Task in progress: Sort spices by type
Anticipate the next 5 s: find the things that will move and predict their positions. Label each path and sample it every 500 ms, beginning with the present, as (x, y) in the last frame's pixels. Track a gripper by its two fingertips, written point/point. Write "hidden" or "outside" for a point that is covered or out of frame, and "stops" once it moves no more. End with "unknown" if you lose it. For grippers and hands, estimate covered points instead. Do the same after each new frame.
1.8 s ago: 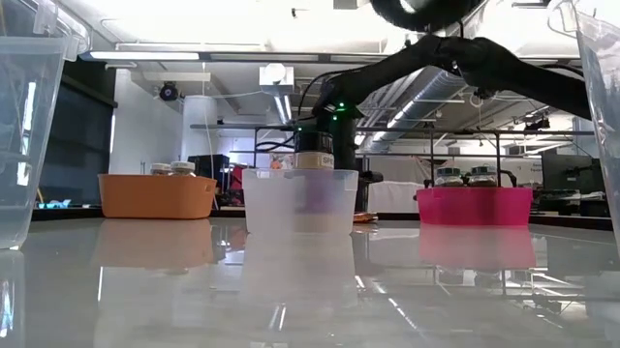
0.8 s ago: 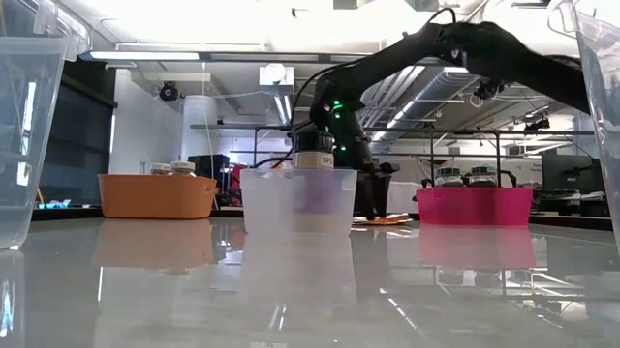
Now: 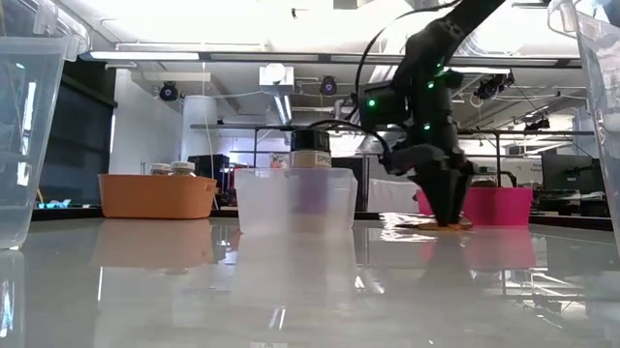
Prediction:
shiny orange foil packet: (435, 225) (458, 228) (480, 231) (483, 231) (481, 228) (425, 140) (325, 54) hidden hidden hidden hidden
robot's right gripper: (441, 227)/(451, 226) (514, 200)/(504, 203) (465, 164)/(452, 172) (464, 237)/(448, 236) (454, 263)/(451, 262) (438, 163)/(438, 163) outside outside outside outside outside

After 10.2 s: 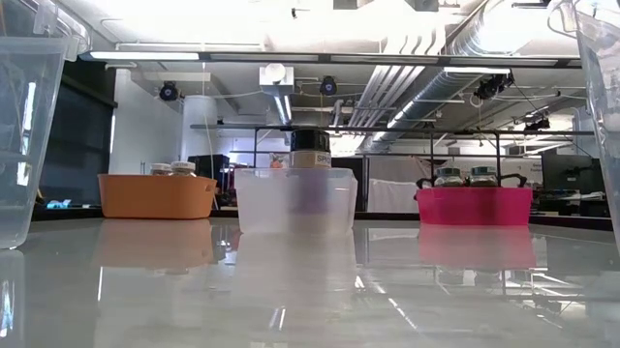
robot's left gripper: outside outside outside outside (203, 26)/(203, 26) (195, 56)/(195, 56) (195, 59)/(195, 59) (194, 58)/(194, 58) (184, 63)/(184, 63) (173, 54)/(173, 54) (166, 64)/(166, 64)
robot's right gripper: outside outside outside outside outside outside outside (451, 50)/(451, 50) (465, 86)/(465, 86) (471, 146)/(471, 146) (488, 99)/(488, 99)

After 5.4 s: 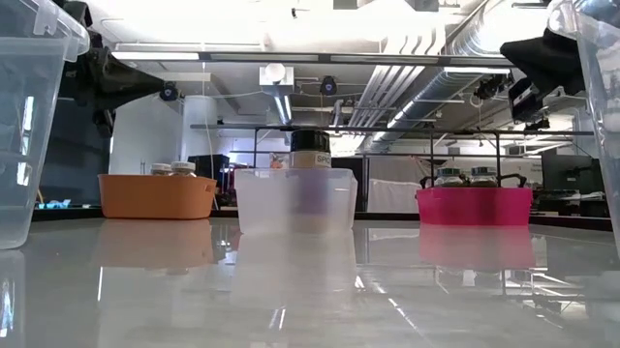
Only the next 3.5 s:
robot's left gripper: (167, 81)/(167, 81) (167, 81)/(167, 81) (150, 68)/(150, 68) (142, 62)/(142, 62) stops
robot's right gripper: (499, 51)/(499, 51) (497, 80)/(497, 80) stops

